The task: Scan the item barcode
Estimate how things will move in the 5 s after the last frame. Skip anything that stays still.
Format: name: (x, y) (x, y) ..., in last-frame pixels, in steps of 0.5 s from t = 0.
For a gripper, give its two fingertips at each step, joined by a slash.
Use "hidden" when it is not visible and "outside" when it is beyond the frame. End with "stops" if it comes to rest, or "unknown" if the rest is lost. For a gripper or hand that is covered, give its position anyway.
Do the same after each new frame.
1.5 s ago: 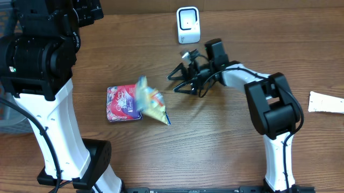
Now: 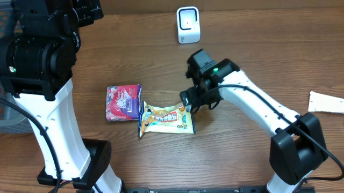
yellow and white snack bag: (167, 119) (167, 119) (167, 119) (165, 121) (160, 123) (181, 107) (203, 90) hidden (210, 99) (203, 106) (203, 106)
robot's right gripper: (186, 109)/(208, 99) (177, 107)/(197, 97) (185, 112)/(197, 106) (178, 115)/(184, 113) (178, 119)/(178, 119) (192, 98)/(192, 98) (239, 76)/(239, 76) (224, 90)/(224, 90) (188, 121)/(193, 116) (152, 128)/(175, 112) (190, 65)/(216, 74)

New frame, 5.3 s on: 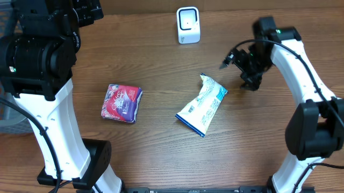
yellow and white snack bag: (203, 106) (203, 106) (203, 106) (200, 107) (194, 106) (192, 102) (194, 89) (206, 71) (213, 52) (215, 33) (218, 14)
robot's right gripper: (220, 70)/(240, 87) (225, 80)/(237, 96) (219, 90)/(226, 100) (216, 90)/(222, 99) (205, 98)/(205, 98) (202, 93)/(203, 93) (205, 76)/(205, 76) (226, 61)/(226, 61) (229, 53)/(229, 53) (235, 51)/(235, 51) (225, 10)/(225, 10)

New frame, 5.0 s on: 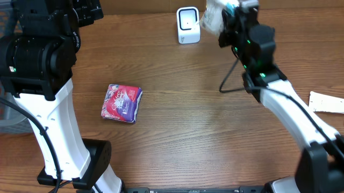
yellow and white snack bag: (218, 14) (201, 9) (191, 11) (185, 18) (185, 20) (184, 22) (205, 18) (272, 50) (323, 84) (320, 78) (318, 76)
robot's right gripper: (225, 10)/(225, 10) (201, 4)/(201, 4) (187, 15)/(187, 15) (183, 22)/(183, 22) (181, 26)/(181, 25) (179, 30)/(179, 30) (194, 25)/(194, 25) (274, 28)/(274, 28) outside (335, 44)/outside (258, 33)/(277, 45)

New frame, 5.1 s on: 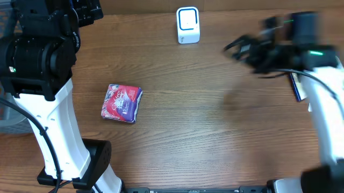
purple and pink liner pack: (122, 103) (122, 103) (122, 103) (122, 103) (119, 104) (119, 104) (114, 106) (118, 101) (133, 90) (141, 85) (141, 85)
robot's right gripper: (228, 48)/(247, 58) (155, 93)/(171, 87) (139, 95)/(151, 86) (138, 99)/(147, 91) (131, 100)/(141, 90) (132, 99)/(142, 90) (126, 107)/(134, 98) (132, 100)/(132, 100) (171, 85)/(171, 85) (184, 64)/(196, 60) (146, 82)/(161, 70)

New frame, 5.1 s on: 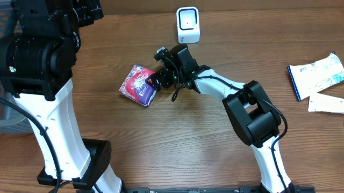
purple and pink liner pack: (141, 85) (142, 83) (172, 74) (187, 86) (188, 102) (181, 112) stops
robot's right gripper: (147, 82)/(162, 70) (154, 78)/(154, 77) (184, 71)/(186, 71) (202, 89)/(204, 90) (203, 104)/(204, 105) (195, 99)/(213, 118) (233, 81)/(250, 101) (238, 40)/(262, 39) (241, 18)/outside (216, 94)/(239, 75) (205, 117)/(222, 95)

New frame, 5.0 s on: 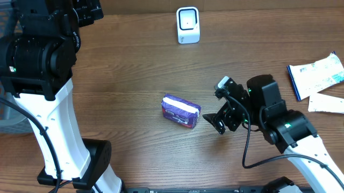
purple and pink liner pack: (181, 111) (181, 111) (181, 111) (181, 111) (181, 111) (178, 106) (169, 80) (174, 52) (179, 64) (203, 38) (227, 12)
robot's right gripper: (205, 117)/(222, 95) (202, 122)/(217, 99) (190, 125)/(202, 102) (183, 126)/(194, 103) (182, 118)/(188, 106) (184, 117)/(188, 111) (172, 73)/(176, 69) (183, 53)/(184, 55) (184, 70)/(184, 72) (196, 58)/(200, 59) (227, 21)/(234, 20)

